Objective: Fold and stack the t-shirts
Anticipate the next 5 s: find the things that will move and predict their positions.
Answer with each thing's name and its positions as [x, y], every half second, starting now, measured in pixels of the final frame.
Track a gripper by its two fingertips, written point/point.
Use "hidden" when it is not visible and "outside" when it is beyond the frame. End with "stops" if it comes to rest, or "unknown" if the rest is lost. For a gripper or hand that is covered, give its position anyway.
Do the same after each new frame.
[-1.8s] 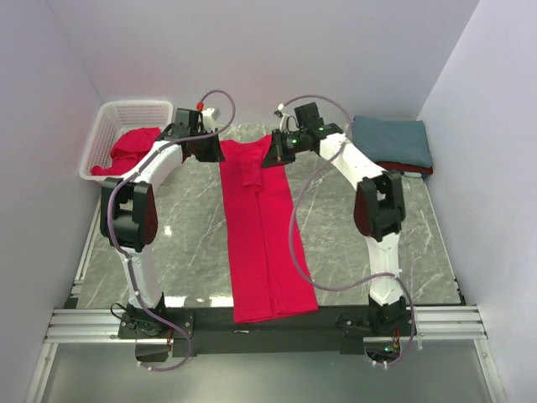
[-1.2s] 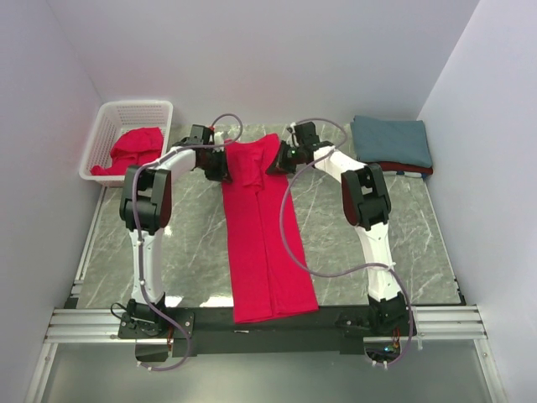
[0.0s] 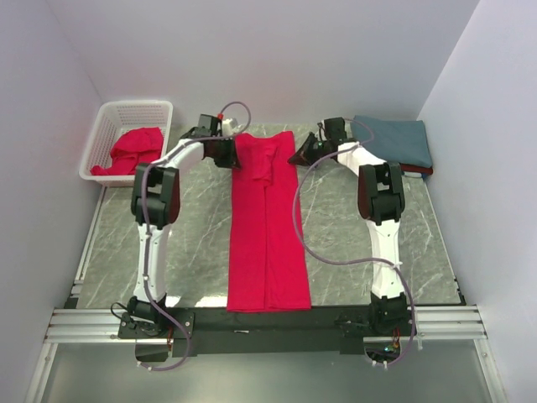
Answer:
red t-shirt: [268, 224] [268, 224] [267, 223] [265, 216] [262, 212] [262, 212] [263, 210] [266, 204] stops
robot's left gripper: [241, 167]/[241, 167] [244, 191]/[245, 191] [247, 209]/[247, 209] [245, 199]/[245, 199] [244, 194]/[244, 194] [233, 198]/[240, 199] [241, 210]/[250, 211] [244, 201]/[253, 202] [218, 168]/[239, 178] [217, 177]/[230, 204] [232, 255]/[229, 280]
robot's right gripper: [288, 162]/[288, 162] [281, 188]/[281, 188] [278, 207]/[278, 207] [277, 193]/[277, 193] [278, 191]/[280, 194] [270, 209]/[278, 207] [279, 212]/[287, 211] [282, 201]/[290, 199] [291, 182]/[307, 172] [291, 208]/[299, 180] [298, 285]/[294, 263]

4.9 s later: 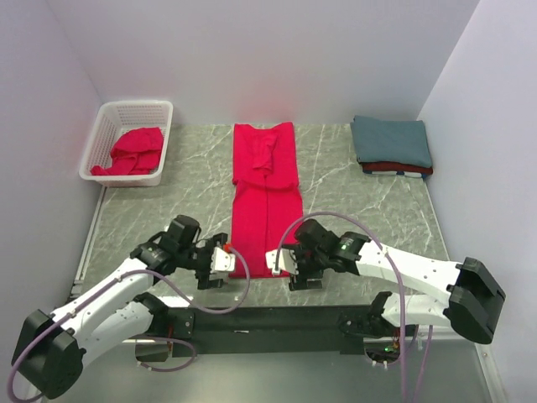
red t-shirt: [267, 202] [267, 202] [267, 202] [267, 202] [267, 204] [267, 209] [268, 202] [267, 192] [266, 186] stops
robot's left gripper: [230, 253]/[227, 282] [238, 259]/[235, 278] [241, 262]/[238, 279] [244, 269]/[241, 281] [244, 280]/[244, 280] [242, 287]/[242, 287] [242, 248]/[242, 248] [242, 209]/[242, 209] [244, 190]/[244, 190] [239, 176]/[240, 188] [229, 213]/[230, 226]
robot's right gripper: [300, 284]/[296, 261] [293, 279]/[290, 264] [292, 278]/[291, 269] [290, 272]/[290, 271] [293, 274]/[293, 274] [296, 283]/[296, 283] [298, 249]/[298, 249] [291, 209]/[291, 209] [288, 191]/[288, 191] [290, 188]/[291, 176] [296, 218]/[297, 209]

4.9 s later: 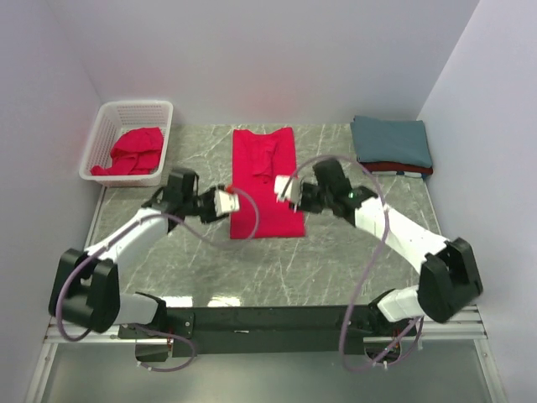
red t-shirt: [266, 186] [266, 186] [266, 186] [265, 180] [265, 196] [266, 211] [266, 206] [266, 204] [262, 247] [262, 254] [262, 254]
robot's left gripper: [227, 202]/[229, 214] [235, 234]/[235, 246] [236, 235]/[236, 237] [236, 223]/[236, 223] [233, 231]/[233, 231] [230, 252]/[230, 252] [235, 191]/[235, 191] [237, 188]/[237, 188] [230, 233]/[230, 233] [229, 213]/[235, 228] [252, 228]/[252, 241]
robot's right gripper: [299, 205]/[300, 195] [297, 242]/[297, 234] [296, 236]/[296, 236] [299, 221]/[299, 221] [300, 223]/[300, 223] [306, 245]/[306, 245] [292, 186]/[292, 186] [290, 188]/[290, 188] [290, 237]/[290, 237] [292, 214]/[295, 210] [270, 211]/[271, 211]

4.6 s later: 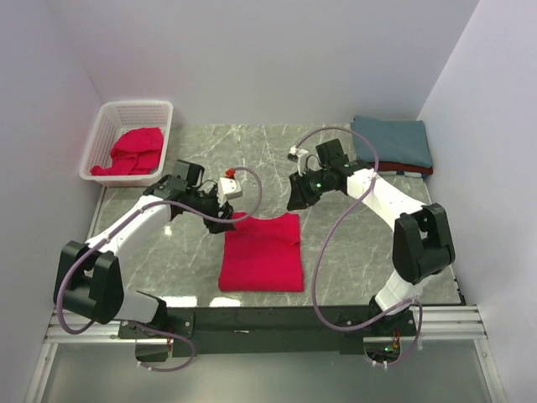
robot's left gripper: [233, 213]/[237, 229] [255, 228]/[254, 240] [262, 231]/[261, 240] [264, 237]/[264, 237] [263, 240]/[263, 240] [265, 228]/[265, 228] [264, 215]/[264, 215] [265, 209]/[265, 209] [261, 217]/[261, 217] [262, 215]/[262, 215] [264, 210]/[264, 210]
robot's right gripper: [287, 209]/[290, 207] [268, 210]/[269, 210] [265, 210]/[265, 211] [263, 219]/[263, 219] [254, 235]/[254, 235] [253, 234]/[253, 234] [253, 234]/[253, 234] [254, 234]/[254, 234] [256, 227]/[257, 227] stops

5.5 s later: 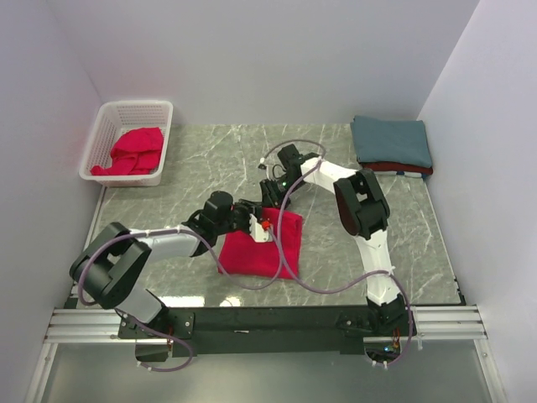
red t-shirt: [262, 243] [262, 242] [262, 242] [262, 242] [262, 242] [262, 242] [263, 241] [265, 240] [265, 240] [263, 237] [261, 228]
robot's left gripper: [263, 204]/[262, 214] [241, 193]/[245, 211] [222, 197]/[229, 202] [227, 205]/[233, 207] [233, 207]/[238, 209] [236, 205]/[238, 206] [235, 205]/[235, 205] [230, 199]/[234, 200] [236, 207]/[240, 208] [230, 200]/[230, 200] [228, 193]/[230, 193]
robot's right gripper: [261, 218]/[264, 218] [287, 185]/[296, 182] [296, 213]/[304, 213] [293, 215]/[300, 215] [292, 219]/[299, 220] [294, 219]/[296, 219] [300, 210]/[300, 210] [302, 216]/[302, 216] [302, 215]/[302, 215] [301, 212]/[301, 212] [294, 195]/[295, 195]

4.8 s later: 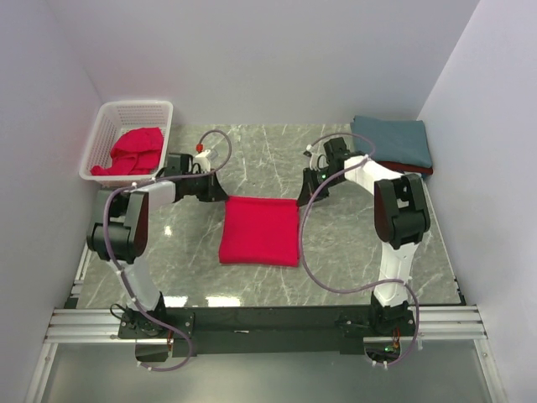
red t-shirt: [260, 231] [263, 224] [264, 223] [264, 219] stops
robot's left gripper: [228, 198]/[228, 198] [219, 192]/[226, 191] [228, 229]/[234, 228] [223, 220]/[227, 219] [249, 233]/[250, 233] [251, 242]/[252, 241] [239, 242]/[241, 242] [242, 250]/[244, 249] [239, 224]/[241, 223] [246, 217]/[248, 215] [241, 208]/[243, 207]
robot's right gripper: [298, 205]/[298, 205] [294, 189]/[302, 190] [298, 229]/[303, 231] [297, 223]/[301, 224] [273, 217]/[273, 217] [270, 245]/[270, 245] [286, 246]/[286, 246] [285, 247]/[285, 247] [281, 218]/[281, 218] [266, 217]/[266, 217] [276, 203]/[276, 204]

